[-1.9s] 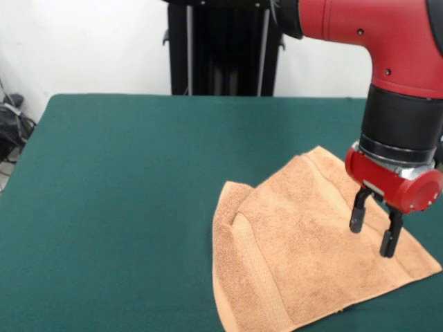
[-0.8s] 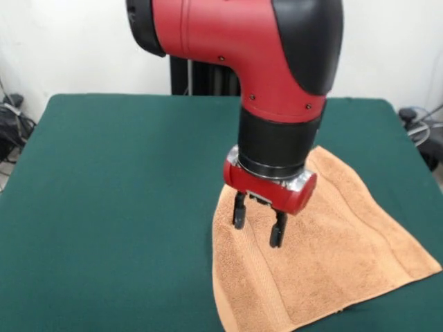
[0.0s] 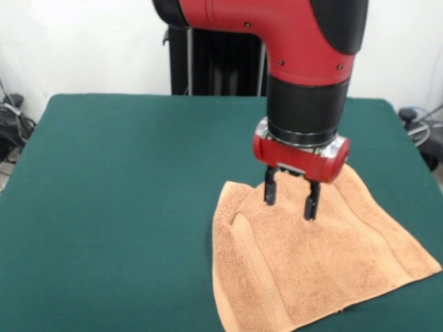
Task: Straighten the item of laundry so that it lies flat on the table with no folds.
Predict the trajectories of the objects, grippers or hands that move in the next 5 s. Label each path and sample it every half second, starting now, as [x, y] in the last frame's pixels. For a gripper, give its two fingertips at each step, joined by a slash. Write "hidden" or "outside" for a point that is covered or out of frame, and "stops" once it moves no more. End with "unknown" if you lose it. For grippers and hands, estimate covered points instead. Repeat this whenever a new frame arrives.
gripper: [304, 218]/[274, 208] [317, 210]/[287, 201] [290, 215]/[261, 205] [264, 224]/[236, 214] [270, 218]/[242, 209] [269, 237]/[239, 228] [272, 259]/[242, 251] [286, 231]/[256, 224] [304, 201]/[272, 196] [321, 181]/[288, 176] [368, 172]/[334, 170]

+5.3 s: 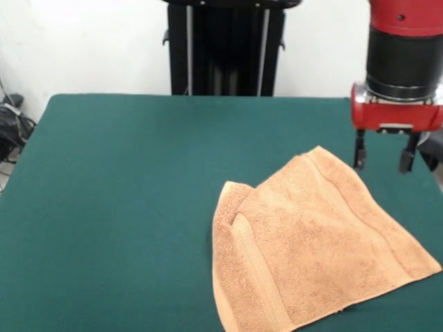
gripper: [401, 172]/[367, 170] [380, 177]/[347, 175] [325, 183]/[294, 179] [328, 188]/[296, 184] [321, 182]/[291, 178] [291, 164]/[263, 160] [275, 159]/[249, 155] [272, 166]/[247, 161] [280, 172]/[255, 167] [281, 174]/[255, 170] [299, 172]/[271, 168]

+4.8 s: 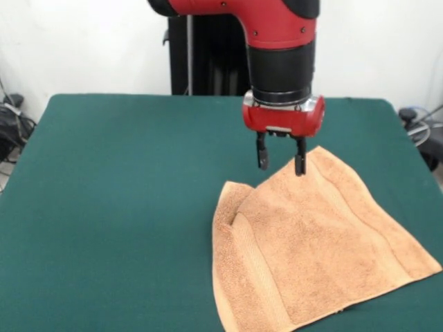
gripper: [299, 170]/[271, 167] [277, 161]/[251, 158] [260, 163]/[236, 159] [273, 174]/[249, 170] [323, 185]/[297, 183] [327, 185]/[301, 183] [298, 185]/[272, 181] [210, 182]/[188, 177] [205, 183]/[185, 178] [220, 187]/[199, 183] [219, 188]/[199, 184]

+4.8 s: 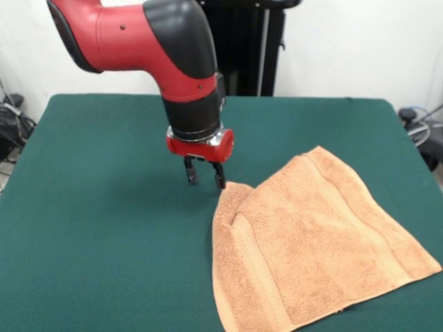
gripper: [220, 187]/[199, 183] [219, 188]/[199, 184] [220, 188]/[199, 184] [224, 189]/[202, 185] [238, 196]/[216, 192] [238, 198]/[215, 194] [235, 200]/[212, 196] [232, 200]/[209, 197] [230, 200]/[208, 197] [230, 198]/[208, 197] [230, 193]/[207, 196]

